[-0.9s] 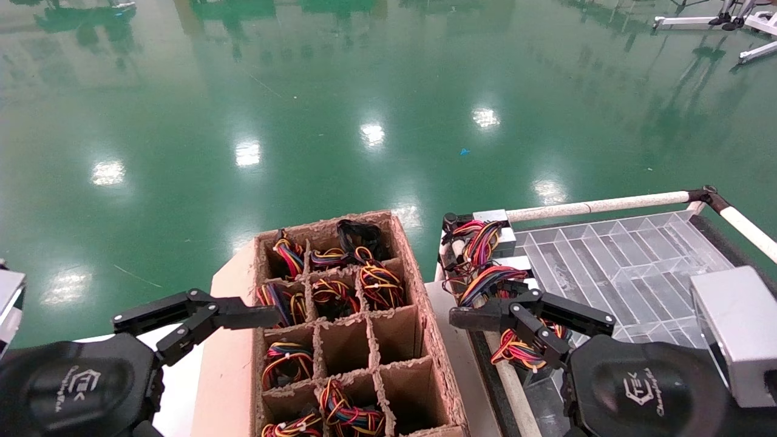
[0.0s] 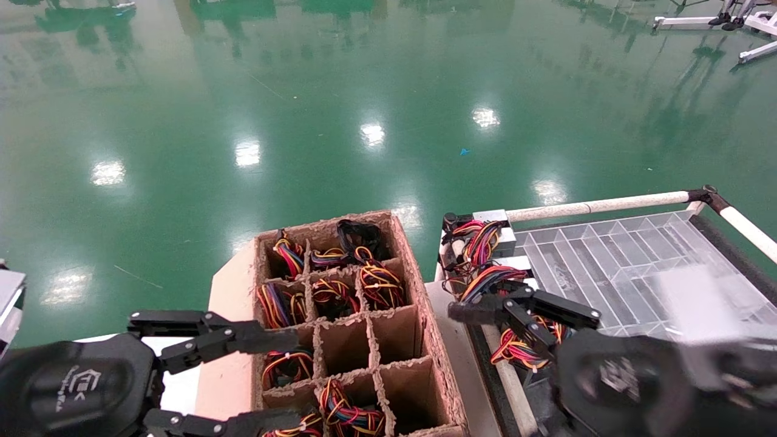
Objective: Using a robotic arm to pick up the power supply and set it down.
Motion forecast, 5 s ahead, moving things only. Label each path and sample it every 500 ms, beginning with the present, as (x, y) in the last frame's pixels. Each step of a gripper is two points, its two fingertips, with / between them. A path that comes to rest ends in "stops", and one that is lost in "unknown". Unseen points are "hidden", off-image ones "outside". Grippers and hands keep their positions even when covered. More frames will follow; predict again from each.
power supply with colorful cables: (384, 294) (384, 294) (384, 294) (384, 294) (384, 294) (383, 281) (382, 259) (384, 211) (483, 126) (635, 177) (623, 239)
left gripper: (297, 339)/(300, 416) (300, 361)/(301, 393) (302, 369)/(302, 382) (299, 356)/(299, 396) (293, 335)/(294, 422) (287, 324)/(283, 433) (283, 319)/(270, 436) (280, 316)/(262, 436) stops
right gripper: (448, 311)/(466, 436) (426, 282)/(415, 370) (398, 266)/(379, 330) (382, 263)/(369, 310) (376, 263)/(368, 292) (376, 243)/(370, 261) (378, 208)/(374, 221) (384, 137)/(380, 146) (505, 25)/(503, 36) (657, 92)/(656, 102) (641, 170)/(639, 181)

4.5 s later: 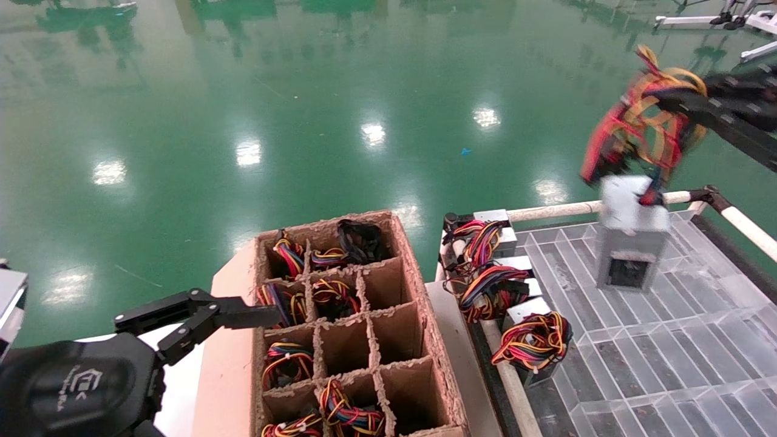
power supply with colorful cables: (635, 177) (623, 239) (611, 300) (599, 362) (599, 367) (600, 373) (598, 380) (582, 390) (566, 400) (560, 404) (560, 404)
right gripper: (657, 92)/(656, 102) (641, 170)/(639, 181) (624, 248)/(623, 261) (608, 327)/(607, 340) (607, 332)/(607, 346) (607, 337)/(606, 351) (605, 337)/(604, 356) (599, 314)/(592, 358) (592, 291)/(581, 361) (565, 286)/(553, 376) (524, 294)/(514, 400)

